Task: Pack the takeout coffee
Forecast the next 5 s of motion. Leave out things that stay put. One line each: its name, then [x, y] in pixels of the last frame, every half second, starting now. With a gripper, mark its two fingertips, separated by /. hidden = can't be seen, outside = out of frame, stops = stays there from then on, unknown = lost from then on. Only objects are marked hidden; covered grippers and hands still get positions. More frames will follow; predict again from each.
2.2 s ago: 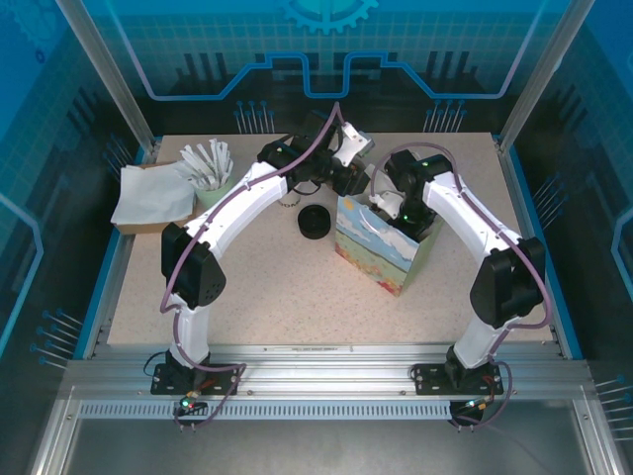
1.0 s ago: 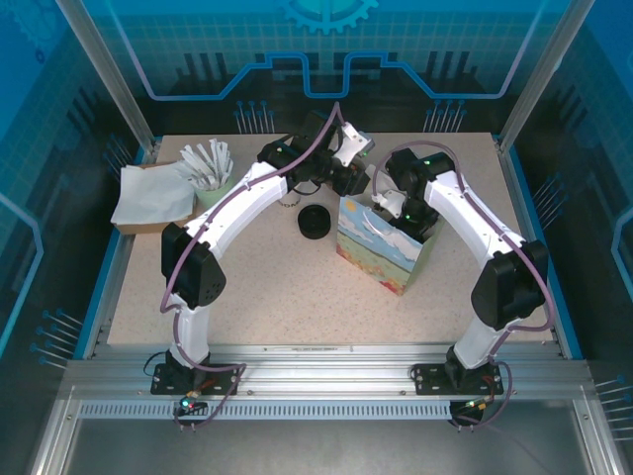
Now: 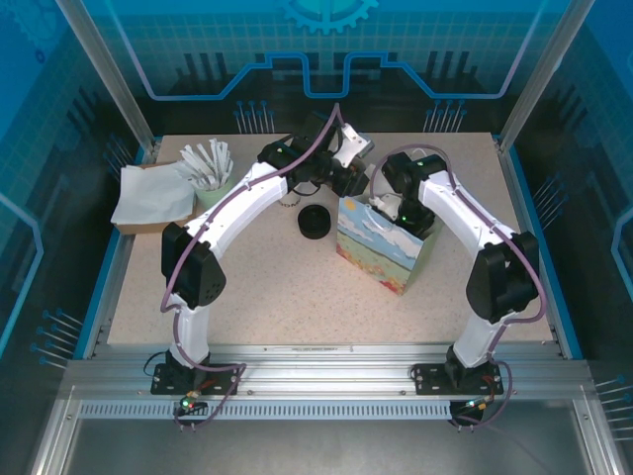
robot's left gripper: [361, 181]/[367, 186] [361, 181]/[367, 186] [361, 182]/[367, 187] [361, 182]/[367, 187] [361, 182]/[367, 187] [361, 181]/[370, 188] [358, 176]/[372, 186] [329, 145]/[348, 154] [234, 176]/[267, 177] [188, 210]/[219, 199] [170, 197]/[189, 180]
robot's right gripper: [396, 250]/[411, 237] [397, 251]/[412, 238] [398, 253]/[413, 239] [395, 253]/[412, 237] [390, 257]/[412, 237] [386, 247]/[409, 226] [385, 238]/[408, 216] [382, 214]/[408, 190] [441, 171]/[489, 162] [468, 180]/[511, 186] [391, 176]/[425, 159]

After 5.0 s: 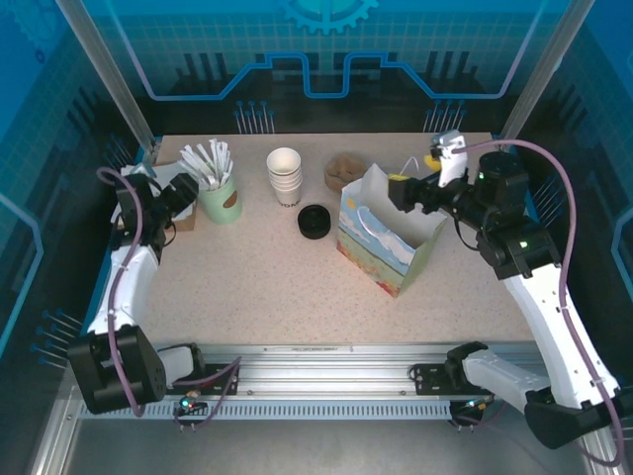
white wrapped straw: [197, 172] [197, 172] [197, 174] [197, 174] [196, 174] [192, 170] [195, 131] [333, 164] [360, 181] hidden hidden
robot's left gripper: [170, 198]/[189, 181] [176, 177]/[187, 167] [180, 181]/[186, 176] [177, 179]/[184, 172] [180, 176]/[183, 173] [175, 166]/[175, 165] [165, 136]/[165, 135] [295, 153]/[296, 153] [342, 163]/[342, 163] [298, 155]/[313, 160] [136, 194]/[153, 177]
robot's right gripper: [392, 176]/[426, 160] [369, 183]/[400, 161] [368, 184]/[399, 162] [367, 187]/[397, 166] [365, 189]/[395, 168] [364, 190]/[394, 170] [369, 183]/[402, 161] [414, 167]/[455, 153] [422, 174]/[463, 161] [381, 199]/[413, 176] [334, 216]/[358, 181]

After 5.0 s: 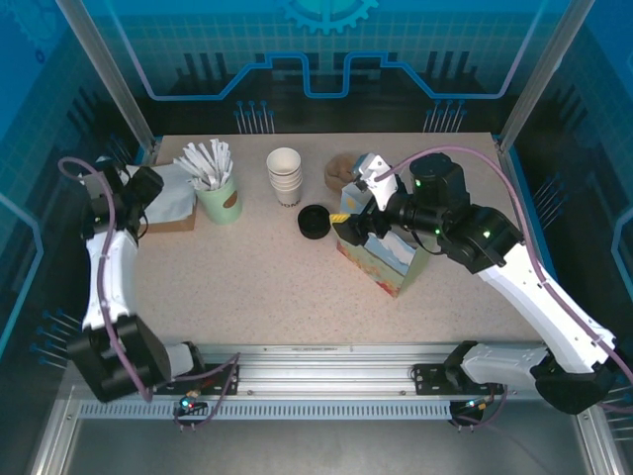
white napkin: [154, 194] [155, 194] [156, 193] [157, 192] [158, 191] [172, 185] [237, 158] [302, 132] [347, 129] [358, 139] [393, 152]
robot's left gripper: [136, 195]/[152, 177] [149, 203]/[166, 184] [158, 206]/[176, 191] [163, 202]/[174, 195] [167, 201]/[167, 201] [150, 187]/[150, 187] [120, 162]/[120, 162] [254, 133]/[254, 133] [334, 147]/[334, 148] [348, 162]/[348, 162] [345, 166]/[363, 177]
robot's right gripper: [334, 216]/[358, 181] [336, 215]/[361, 179] [339, 212]/[364, 176] [339, 211]/[364, 176] [339, 212]/[364, 176] [339, 212]/[364, 177] [338, 210]/[364, 176] [370, 174]/[401, 154] [415, 170]/[449, 156] [393, 139]/[400, 140] [421, 129]/[421, 129]

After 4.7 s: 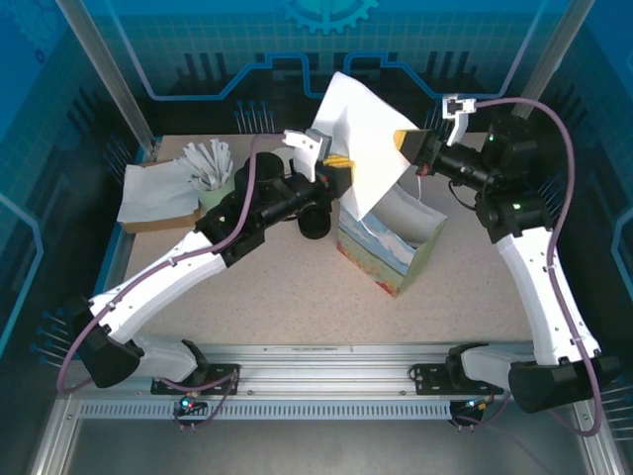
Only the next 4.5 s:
white napkin: [362, 142] [414, 158] [393, 178] [393, 190] [394, 201] [395, 208] stops
robot's left gripper: [349, 162]/[354, 166] [338, 172]/[356, 184] [325, 175]/[343, 186] [322, 180]/[340, 191] [309, 190]/[328, 200] [235, 206]/[264, 206] [176, 233]/[210, 221] [191, 229]/[225, 223] [191, 221]/[226, 218] [199, 223]/[232, 220]
robot's right gripper: [397, 134]/[397, 134] [414, 143]/[414, 142] [409, 161]/[409, 161] [404, 165]/[404, 165] [402, 198]/[411, 192] [460, 172]/[495, 172] [445, 221]/[479, 227] [433, 223]/[465, 225] [418, 222]/[450, 221] [415, 222]/[449, 220]

